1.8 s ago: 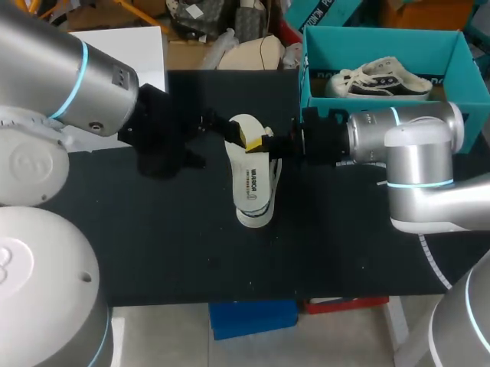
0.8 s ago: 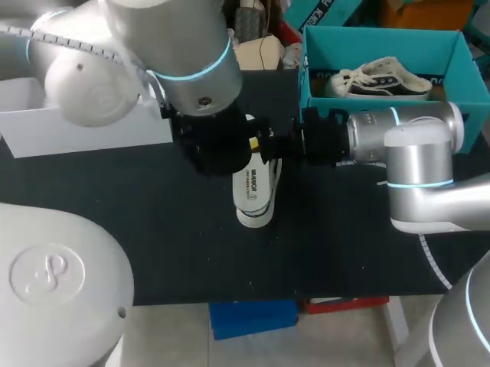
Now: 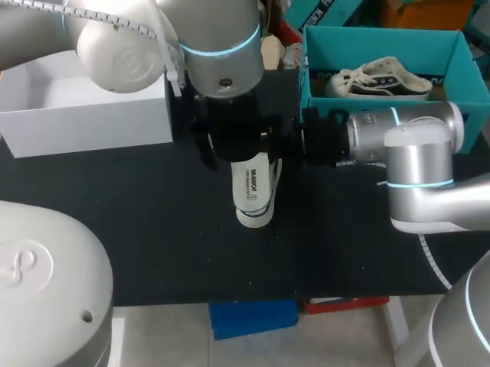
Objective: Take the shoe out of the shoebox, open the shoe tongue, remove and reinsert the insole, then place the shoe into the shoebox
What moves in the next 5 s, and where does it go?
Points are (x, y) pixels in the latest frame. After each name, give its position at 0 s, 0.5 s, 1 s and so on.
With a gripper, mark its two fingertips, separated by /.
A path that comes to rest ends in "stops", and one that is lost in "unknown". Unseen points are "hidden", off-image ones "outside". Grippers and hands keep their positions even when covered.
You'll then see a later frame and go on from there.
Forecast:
robot's left gripper: (271, 162)/(223, 169) (271, 152)/(224, 158) (271, 127)/(227, 132) (269, 101)/(228, 107) (269, 92)/(229, 97) (273, 102)/(231, 108) (271, 136)/(226, 141) (273, 162)/(226, 170) (247, 175)/(204, 190) (234, 173)/(196, 193) (229, 174)/(196, 197)

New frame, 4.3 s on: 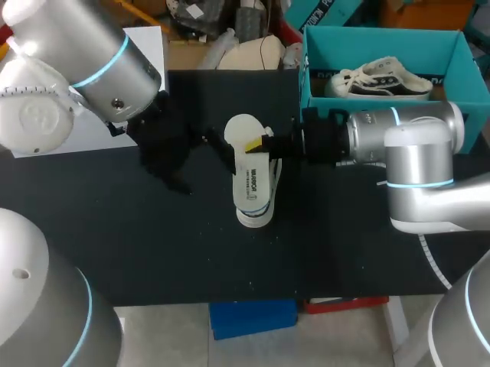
white insole: (248, 162) (248, 162) (248, 162) (248, 162) (248, 162) (248, 162) (248, 162) (248, 161) (247, 159) (230, 189) (211, 216)
robot's left gripper: (236, 173)/(196, 191) (236, 173)/(200, 195) (213, 174)/(189, 202) (206, 177)/(201, 209) (199, 176)/(211, 206) (209, 176)/(218, 205) (234, 164)/(239, 188) (246, 164)/(249, 175) (250, 166)/(251, 168) (237, 189)/(237, 191) (213, 225)/(212, 226)
robot's right gripper: (244, 150)/(244, 152) (244, 150)/(244, 152) (244, 150)/(244, 152) (244, 150)/(244, 152) (244, 150)/(244, 152) (244, 150)/(244, 152) (244, 150)/(244, 152) (244, 150)/(244, 152) (244, 149)/(245, 153) (253, 142)/(264, 162) (278, 156)/(296, 177)

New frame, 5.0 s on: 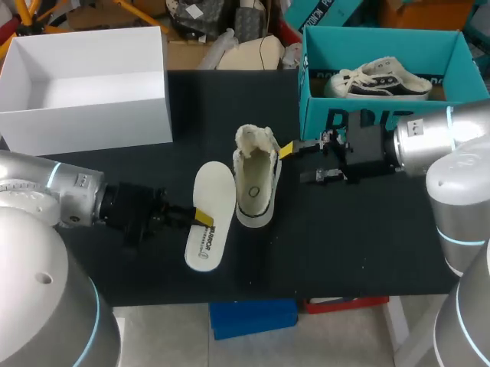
white insole: (211, 216) (208, 225) (205, 234) (212, 241) (226, 229) (240, 212) (248, 199) (252, 193) (255, 189) (255, 187) (257, 180)
robot's left gripper: (213, 225)/(212, 226) (209, 229)/(209, 231) (203, 238)/(202, 241) (211, 245)/(209, 247) (228, 235)/(226, 236) (239, 219)/(237, 221) (250, 201)/(248, 203) (256, 190)/(254, 192) (254, 192)/(244, 201) (242, 207)/(240, 208) (246, 196)/(244, 198)
robot's right gripper: (278, 156)/(296, 177) (283, 157)/(302, 177) (290, 180)/(318, 193) (302, 190)/(334, 201) stops

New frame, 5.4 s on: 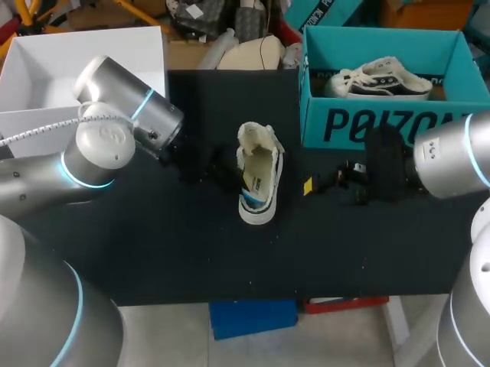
robot's left gripper: (250, 190)/(248, 191) (253, 191)/(251, 193) (256, 200)/(254, 201) (262, 192)/(246, 199) (252, 187)/(247, 188) (246, 199)/(246, 199) (252, 206)/(252, 206) (265, 194)/(265, 194) (253, 144)/(253, 144) (246, 112)/(246, 112) (257, 114)/(257, 114)

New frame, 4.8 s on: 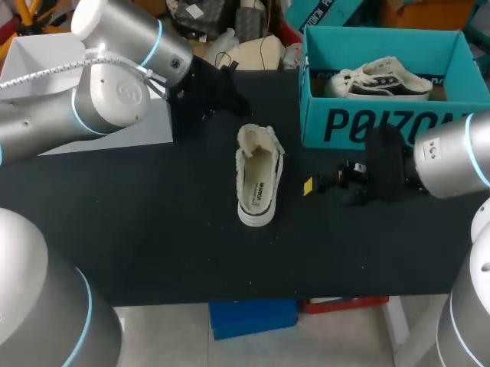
robot's left gripper: (252, 113)/(252, 113) (263, 118)/(263, 118) (269, 140)/(269, 140) (271, 156)/(271, 156) (282, 139)/(282, 139) (256, 134)/(256, 134) (256, 155)/(256, 155) (257, 155)/(257, 155) (244, 143)/(236, 146) (242, 148)/(228, 151) (247, 160)/(233, 161)

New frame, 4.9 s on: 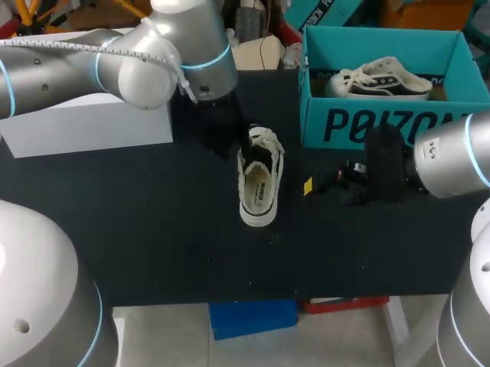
black and white sneaker: (260, 176) (260, 176) (260, 176) (263, 163) (267, 148) (243, 119) (200, 82) (164, 58) (139, 52) (113, 47) (90, 50)
white insole: (260, 181) (260, 181) (260, 181) (263, 169) (266, 154) (244, 125) (203, 87) (179, 63) hidden hidden hidden
robot's left gripper: (245, 158)/(230, 159) (249, 172)/(234, 172) (251, 179)/(236, 180) (247, 180)/(245, 180) (256, 164)/(254, 164) (254, 118)/(253, 118) (212, 79)/(211, 80) (149, 67)/(149, 68) (142, 69)/(141, 70) (121, 56)/(121, 57) (97, 55)/(97, 56)

